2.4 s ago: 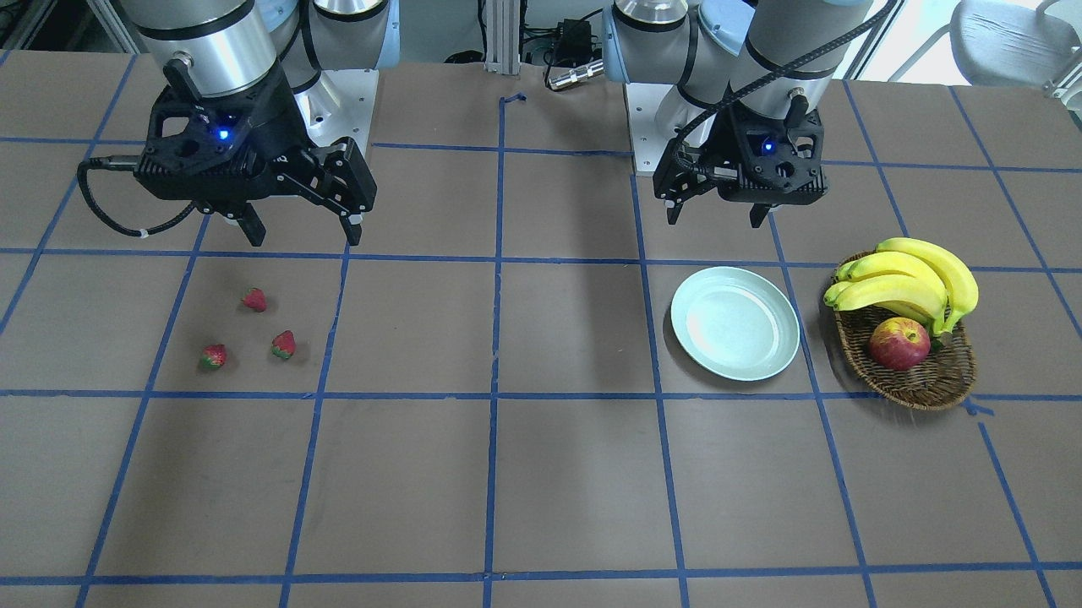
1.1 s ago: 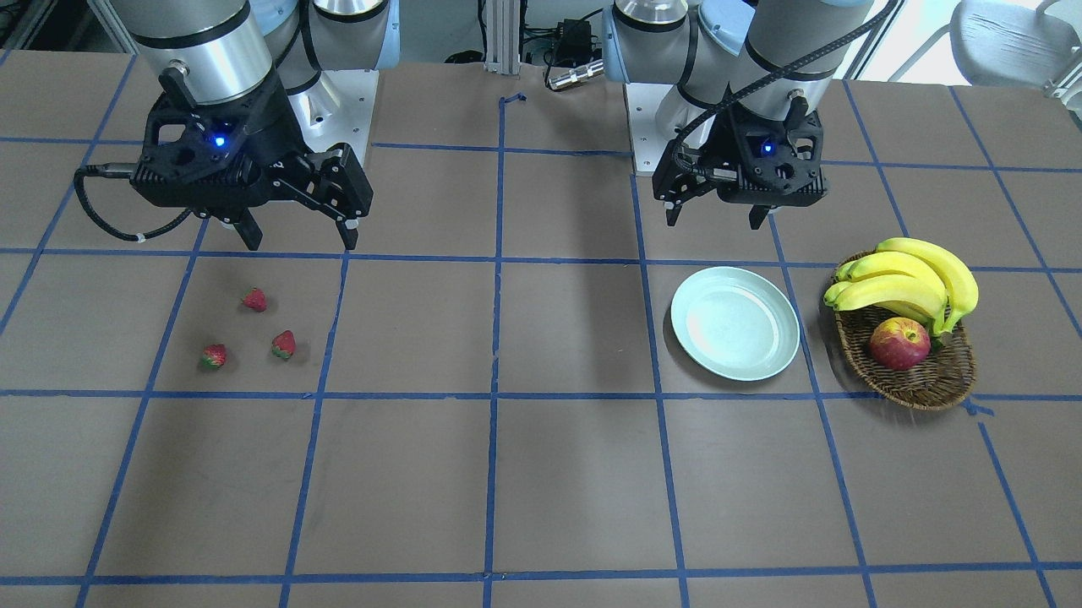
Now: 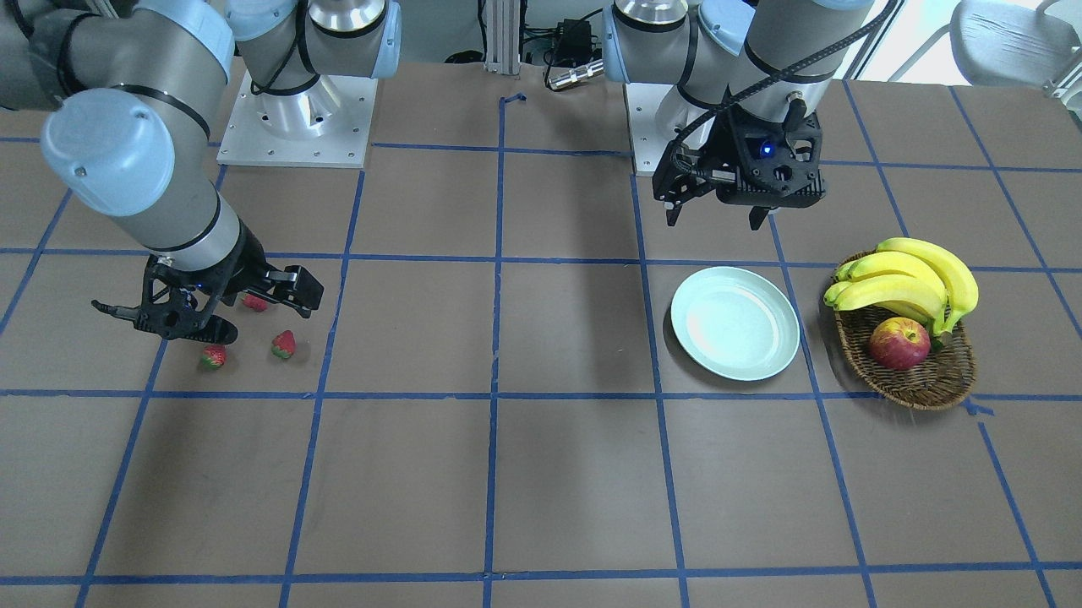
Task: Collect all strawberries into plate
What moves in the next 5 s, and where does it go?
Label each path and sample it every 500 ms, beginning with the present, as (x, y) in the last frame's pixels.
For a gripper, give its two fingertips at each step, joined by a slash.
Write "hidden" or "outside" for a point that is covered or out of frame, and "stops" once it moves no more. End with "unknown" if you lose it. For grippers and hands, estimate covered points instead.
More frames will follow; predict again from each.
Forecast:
red strawberry: (284, 346) (284, 346) (284, 346) (284, 346) (284, 346) (299, 347) (352, 348) (405, 349) (443, 355) (475, 362) (508, 369)
robot's right gripper: (308, 310)/(239, 299) (316, 330)/(254, 322) (324, 332)/(267, 330) (305, 341)/(260, 338) (303, 346)/(262, 343) (297, 348)/(276, 346) (312, 353)/(292, 351) (407, 350)/(387, 346) (501, 370)/(481, 365) (534, 374)/(514, 369) (536, 375)/(479, 363)

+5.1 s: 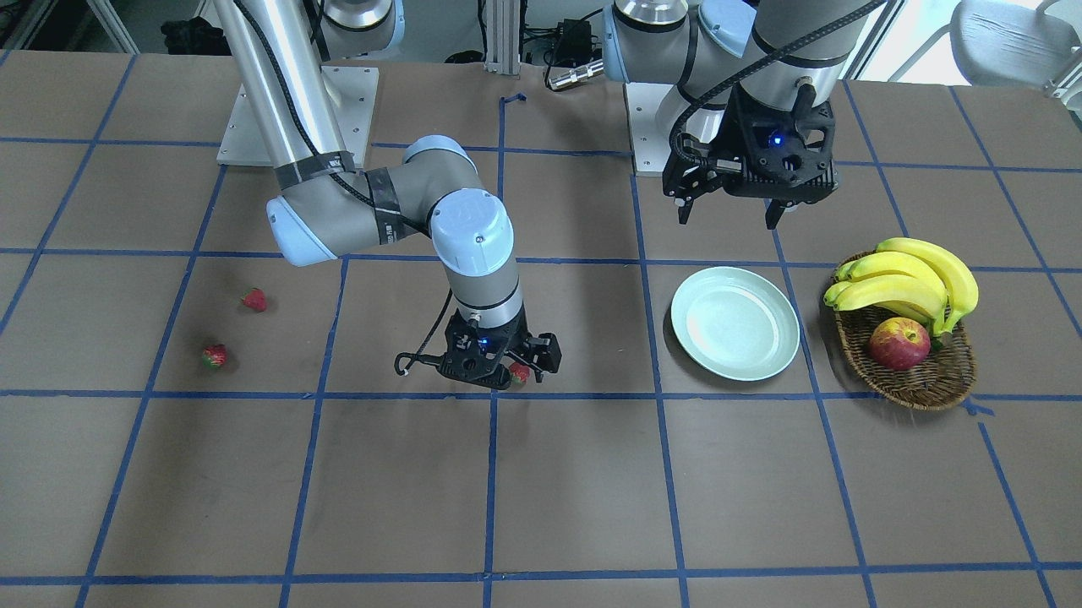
red strawberry: (213, 356) (213, 356) (213, 356) (213, 356) (213, 356) (213, 356) (213, 356) (300, 342) (400, 325) (478, 314) (518, 318)
robot's right gripper: (512, 379)/(454, 366) (373, 369)/(312, 357) (248, 364)/(185, 357) (237, 359)/(178, 355) (245, 355)/(199, 354) (238, 355)/(209, 354) (238, 359)/(217, 357) (321, 355)/(301, 351) (428, 328)/(410, 321) (500, 318)/(484, 309) (546, 327)/(531, 317)

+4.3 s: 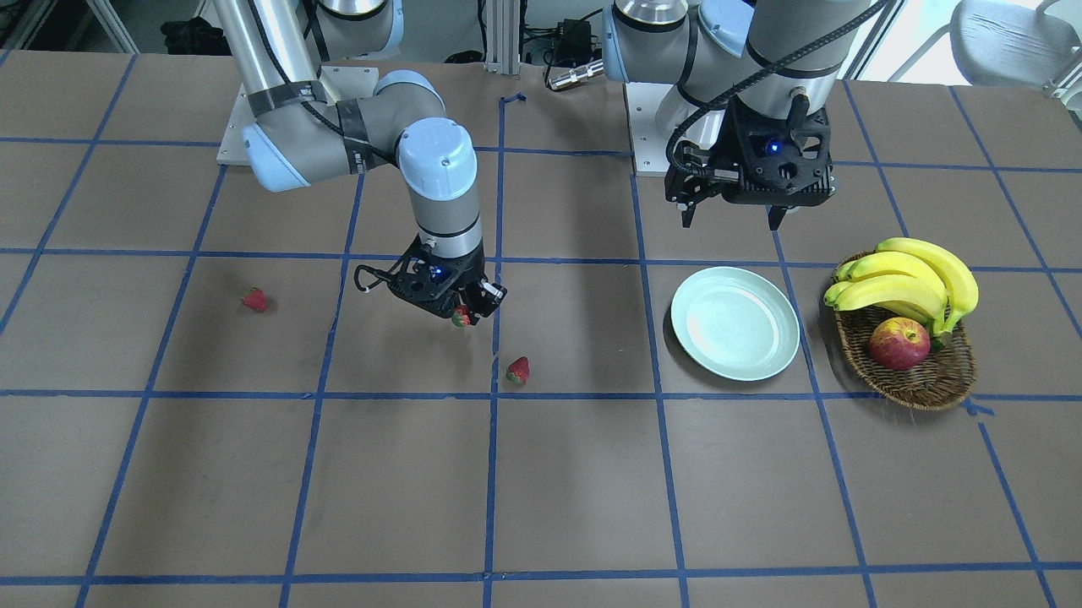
red strawberry: (462, 314) (504, 313) (541, 330) (551, 338) (553, 342) stops
robot's right gripper: (475, 318)/(457, 311) (531, 320)/(515, 310) (559, 336)/(544, 325) (569, 346)/(553, 335) (575, 351)/(539, 326) (527, 350)/(475, 322) (417, 328)/(360, 306) (348, 322)/(287, 315) (293, 316)/(231, 323) (292, 300)/(233, 308) (279, 298)/(228, 303)

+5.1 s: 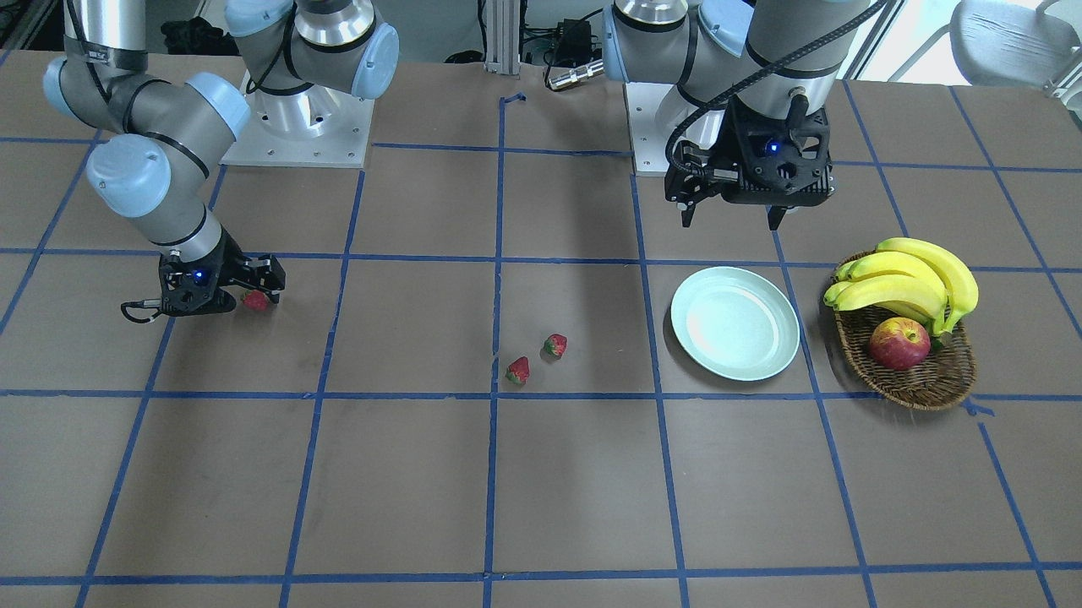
red strawberry: (254, 301) (284, 305) (314, 310) (399, 307) (500, 301) (553, 309) (588, 318) (584, 321) stops
robot's left gripper: (767, 226)/(689, 224) (768, 226)/(690, 223) (769, 226)/(691, 224) (770, 226)/(691, 224) (770, 225)/(692, 223) (770, 225)/(692, 223) (770, 226)/(691, 223) (769, 226)/(691, 224) (768, 226)/(690, 223) (768, 225)/(690, 223) (722, 238)/(649, 232)
robot's right gripper: (277, 299)/(231, 303) (270, 299)/(249, 301) (312, 309)/(292, 308) (417, 315)/(397, 311) (517, 304)/(500, 296) (580, 305)/(564, 295) (603, 320)/(587, 309) (597, 319)/(581, 307) (606, 326)/(569, 299) (584, 319)/(537, 292) (479, 320)/(422, 294)

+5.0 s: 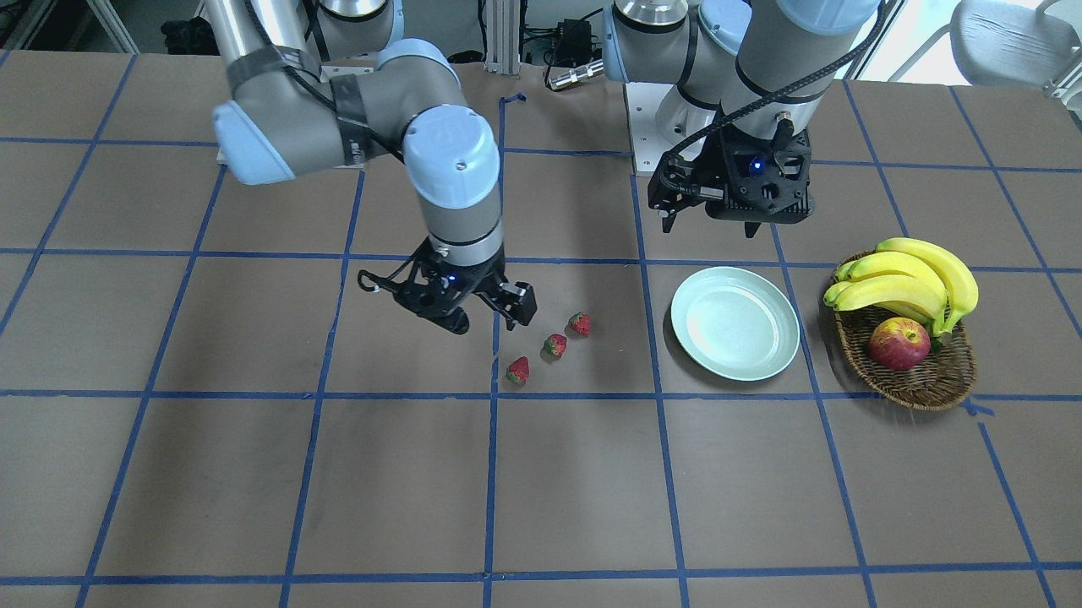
robot's left gripper: (720, 238)/(648, 233) (643, 275)/(576, 261) (609, 299)/(551, 279) (602, 313)/(550, 292) (595, 322)/(550, 304) (583, 325)/(557, 315) (584, 332)/(565, 325) (645, 332)/(626, 322) (720, 337)/(701, 327) (775, 336)/(757, 325) (778, 340)/(744, 316)
robot's right gripper: (477, 319)/(419, 294) (387, 299)/(318, 283) (360, 261)/(277, 254) (341, 240)/(249, 241) (311, 221)/(213, 220) (306, 207)/(207, 204) (303, 205)/(206, 200) stops

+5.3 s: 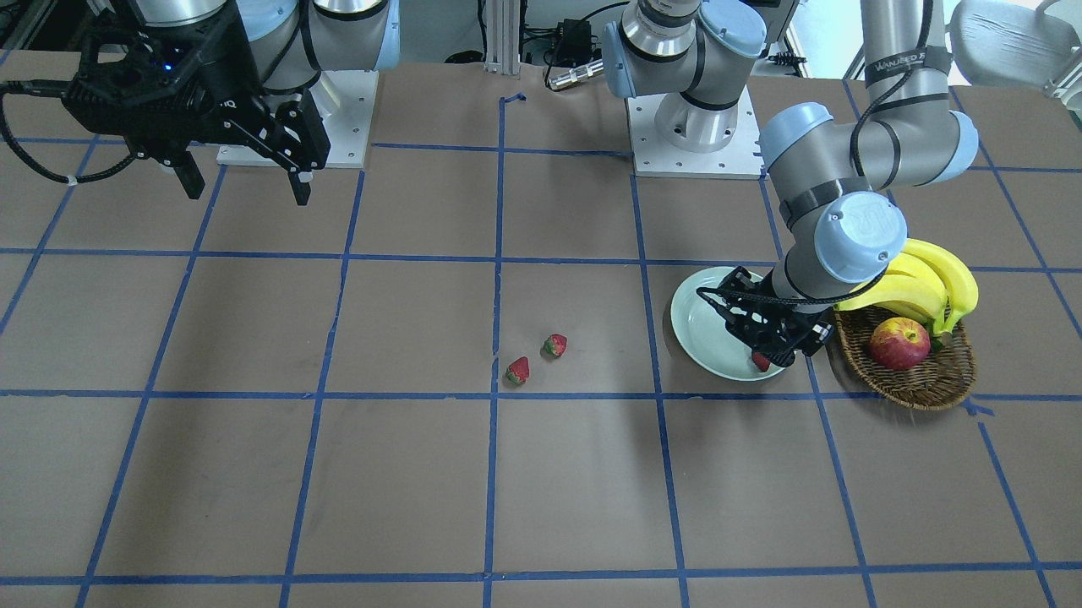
red strawberry: (555, 346) (555, 346) (555, 346) hidden hidden hidden hidden hidden hidden hidden (751, 306)
robot's left gripper: (768, 342)/(717, 309) (681, 323)/(623, 306) (607, 323)/(549, 314) (587, 341)/(533, 332) (577, 350)/(532, 340) (563, 350)/(544, 346) (617, 336)/(596, 331) (720, 328)/(699, 322) (751, 331)/(731, 327) (768, 334)/(710, 322) (690, 321)/(628, 318)

